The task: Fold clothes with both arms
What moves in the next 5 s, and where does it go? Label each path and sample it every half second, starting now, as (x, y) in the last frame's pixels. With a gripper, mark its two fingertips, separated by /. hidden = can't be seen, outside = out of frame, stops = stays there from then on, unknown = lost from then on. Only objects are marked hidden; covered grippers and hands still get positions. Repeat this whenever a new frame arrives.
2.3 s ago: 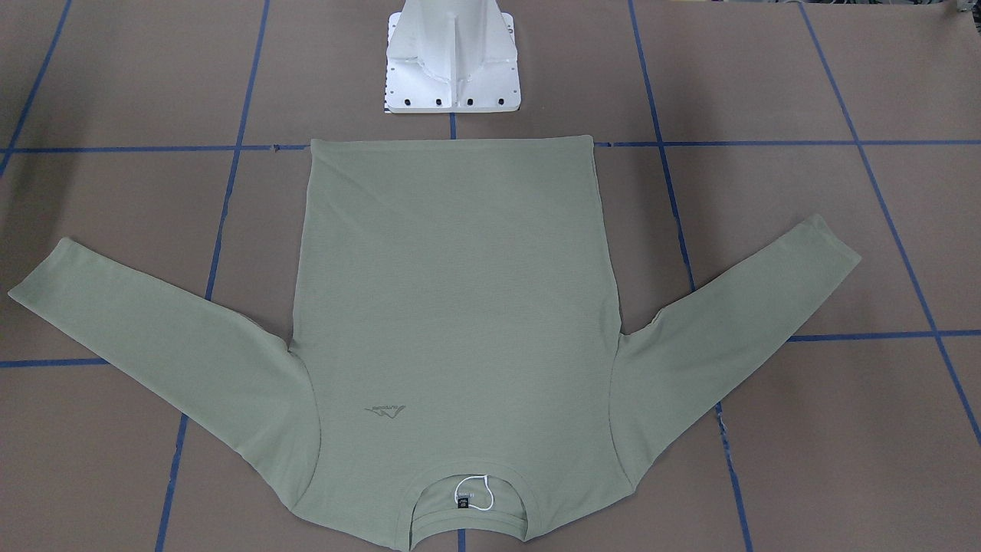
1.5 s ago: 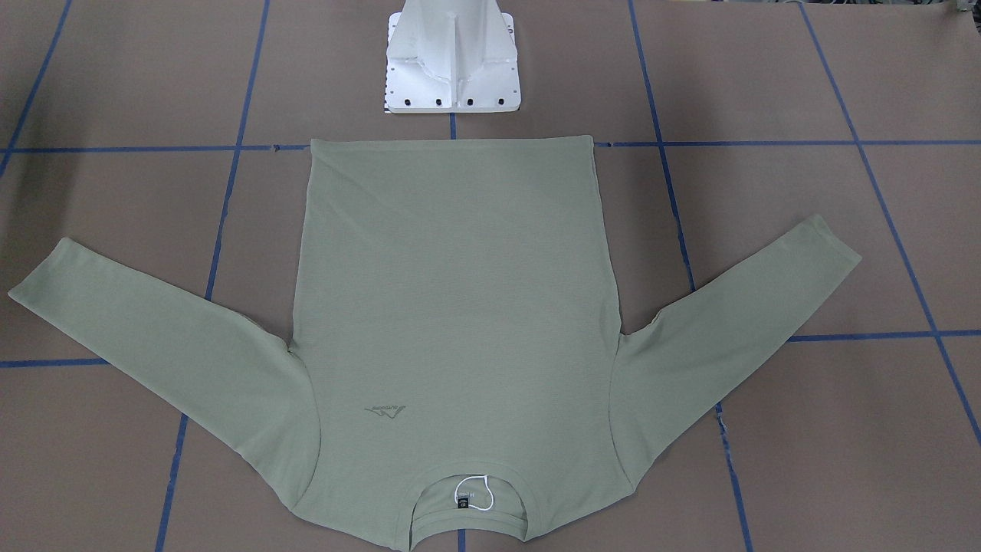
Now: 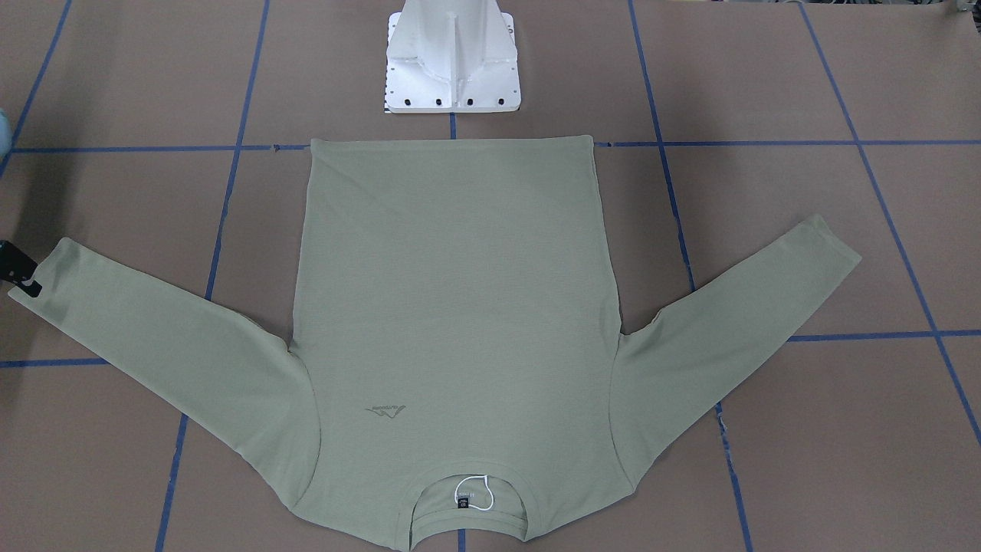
green long-sleeve shirt: (452, 343) (452, 343) (452, 343) (452, 343) (453, 343) (454, 343) (465, 342) (478, 343) (491, 343) stops
robot's right gripper: (38, 293)/outside (39, 293)/outside (40, 295)/(9, 299) (34, 297)/(22, 298) (31, 293)/(30, 294) (45, 271)/(44, 271) (71, 247)/(69, 247) (148, 244)/(147, 244) (379, 296)/(377, 296) (538, 333)/(537, 332) (571, 331)/(568, 331)

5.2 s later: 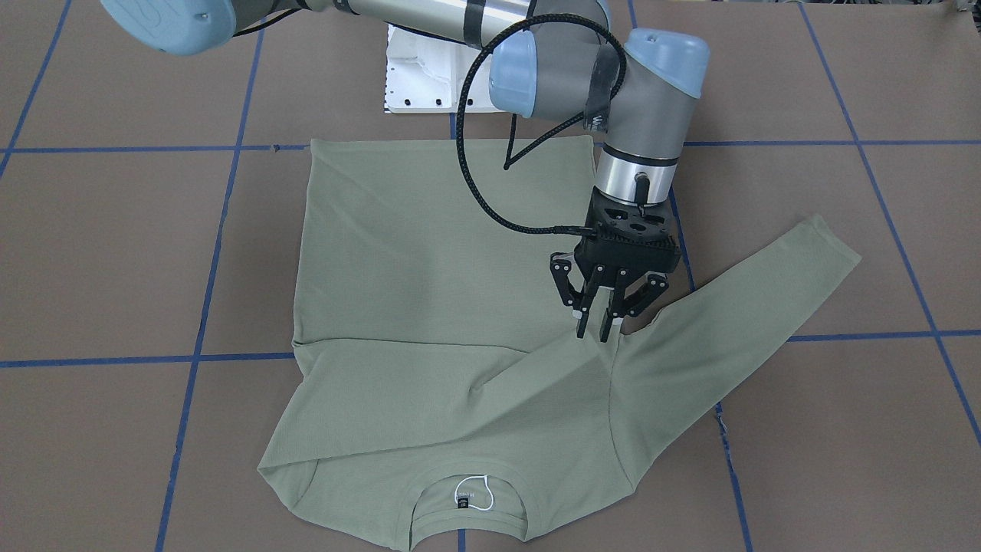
robot's left gripper: outside outside outside outside (977, 233)/(927, 225) (916, 239)/(881, 233) (883, 245)/(850, 239) (872, 256)/(841, 250) (869, 257)/(839, 251) (865, 257)/(837, 251) (860, 257)/(838, 252)
robot's right gripper: (592, 338)/(585, 337) (624, 346)/(576, 338) (573, 365)/(500, 353) (358, 373)/(276, 380) (137, 356)/(52, 379) (102, 351)/(18, 376) (98, 350)/(15, 373) (95, 348)/(13, 371) stops

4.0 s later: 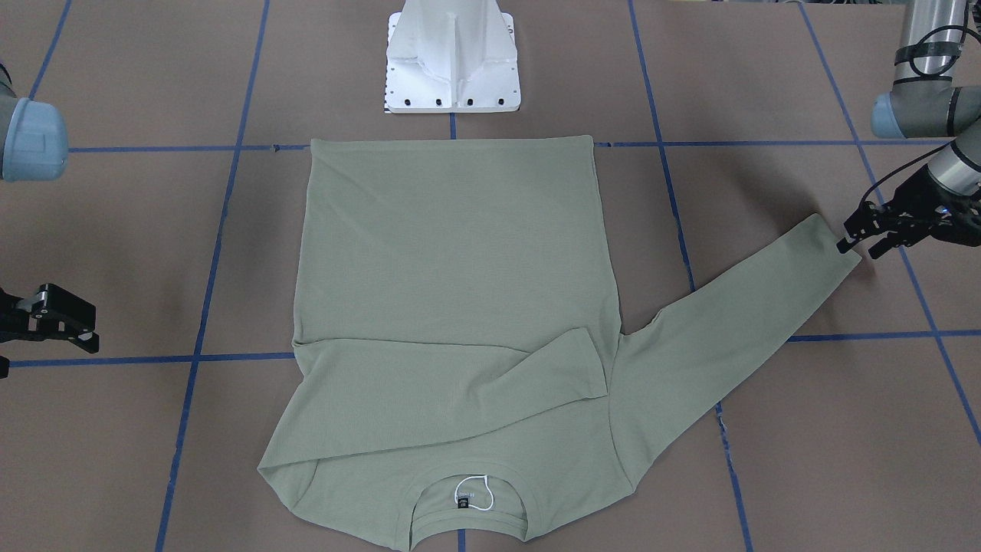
green long-sleeve shirt: (495, 342) (495, 342) (495, 342) (495, 342) (495, 342) (491, 342) (482, 344) (472, 347) (467, 347) stops
robot's left gripper: (870, 257)/(839, 251) (865, 257)/(837, 251) (860, 257)/(838, 252) (857, 256)/(840, 253) (844, 254)/(843, 254) (812, 242)/(811, 242) (755, 239)/(754, 239) (652, 252)/(651, 252) (483, 304)/(482, 305) (380, 333)/(378, 333) (353, 350)/(348, 352)
robot's right gripper: (95, 346)/(12, 369) (93, 345)/(10, 367) (91, 343)/(9, 366) (91, 343)/(9, 365) (91, 343)/(9, 365) (74, 331)/outside outside outside stops

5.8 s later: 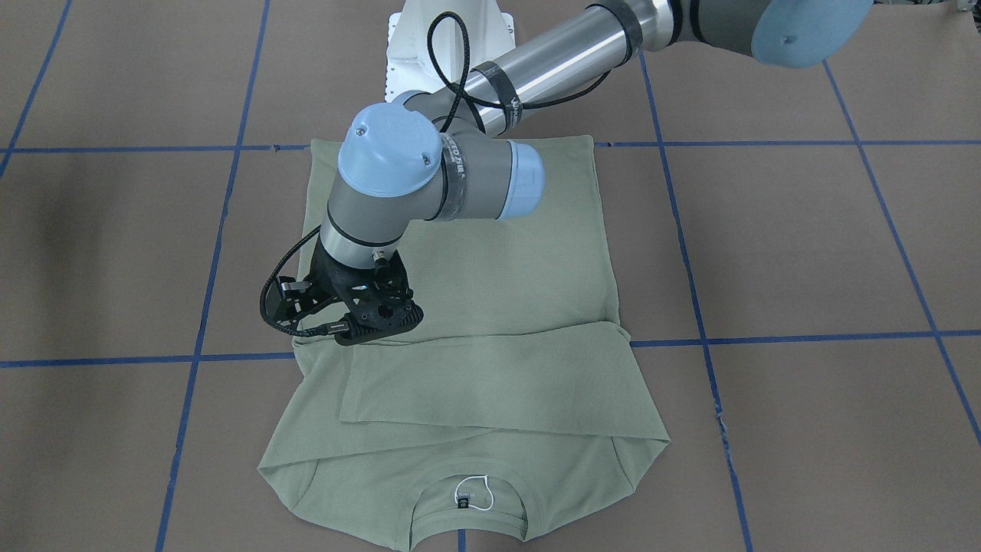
robot's left gripper: (360, 315)/(294, 328) (432, 267)/(369, 270) (516, 228)/(460, 221) (582, 185)/(533, 173) (602, 154)/(564, 147) (600, 146)/(571, 144) (596, 142)/(571, 141) (594, 142)/(572, 141) (585, 143)/(580, 142) (581, 141)/(580, 141) (571, 132)/(570, 132)
robot's right gripper: outside outside (128, 228)/(63, 235) (226, 185)/(178, 190) (248, 162)/(205, 163) (257, 156)/(214, 158) (259, 155)/(216, 157) (259, 155)/(216, 157) (260, 154)/(217, 156) (262, 154)/(220, 155) (279, 160)/(241, 156)

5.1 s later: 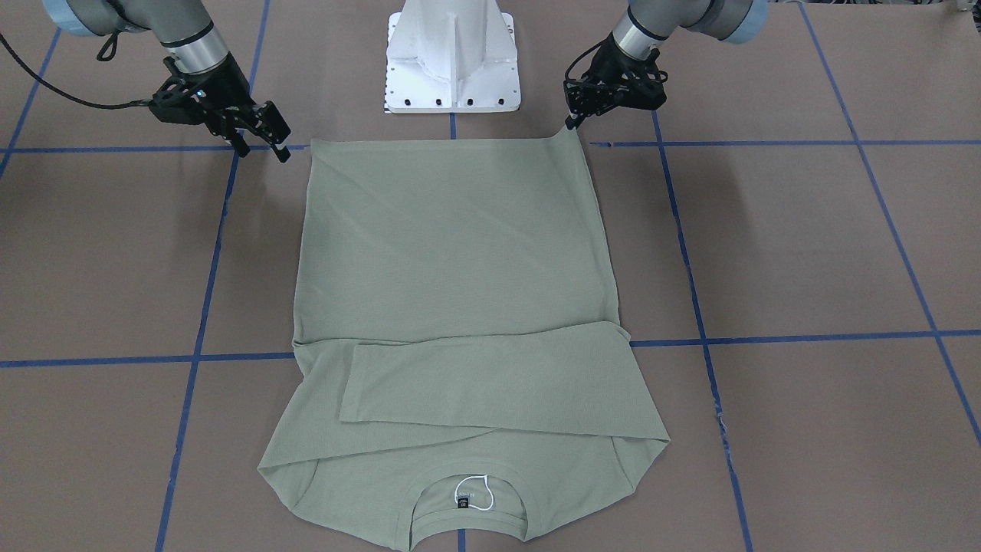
green long-sleeve shirt: (460, 347) (460, 346) (460, 346) (460, 345) (459, 343) (458, 339) (454, 280) (455, 290) (458, 333) (461, 338) (463, 344)
robot's left gripper: (569, 129)/(568, 128) (564, 119)/(563, 118) (565, 117)/(563, 117) (564, 117)/(563, 117) (565, 118)/(564, 118) (566, 102)/(565, 102) (562, 14)/(560, 14) (547, 97)/(546, 96) (587, 192)/(585, 192) (621, 302)/(619, 302) (635, 371)/(633, 371)
robot's right gripper: (287, 161)/(250, 156) (338, 150)/(301, 150) (345, 152)/(311, 152) (340, 154)/(308, 153) (330, 151)/(326, 151) (324, 127)/(322, 126) (307, 61)/(305, 61) (312, 110)/(309, 109) (306, 218)/(303, 218) (316, 324)/(313, 324) (302, 409)/(299, 409)

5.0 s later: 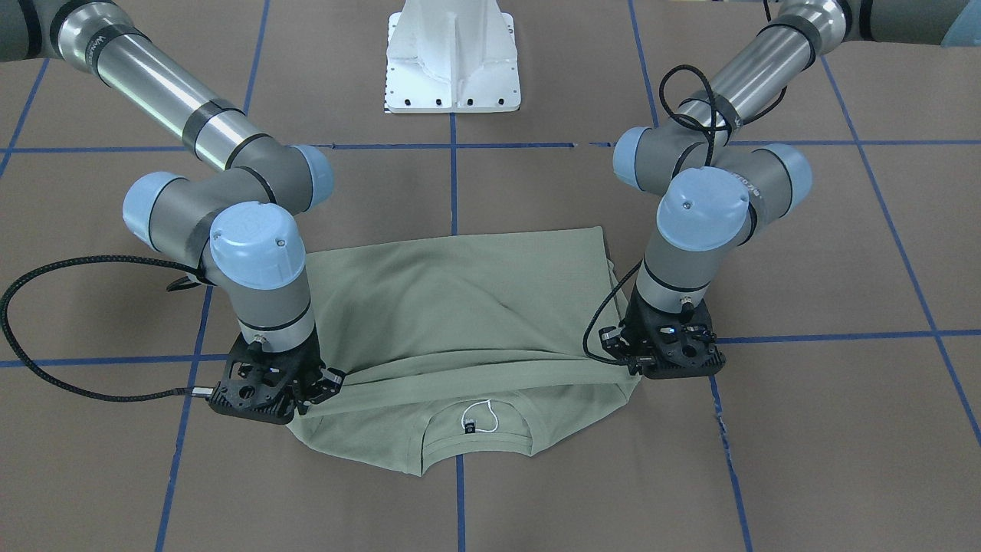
green long-sleeve shirt: (463, 343) (463, 344) (463, 345) (463, 345) (463, 345) (463, 345) (463, 345) (467, 347) (500, 360) (533, 373) (563, 385)
robot's left gripper: (634, 369)/(632, 369) (642, 377)/(640, 377) (640, 376)/(637, 376) (653, 351)/(615, 350) (630, 262)/(581, 256) (606, 241)/(567, 236) (601, 242)/(569, 238) (587, 243)/(587, 243) (626, 257)/(625, 257) (720, 343)/(719, 342) (750, 442)/(748, 442)
robot's right gripper: (304, 406)/(301, 405) (291, 425)/(288, 424) (299, 419)/(296, 418) (316, 414)/(269, 408) (307, 391)/(243, 389) (306, 388)/(242, 387) (306, 388)/(242, 387) (306, 388)/(242, 387) (308, 386)/(244, 385) (311, 384)/(248, 383) (316, 380)/(252, 380)

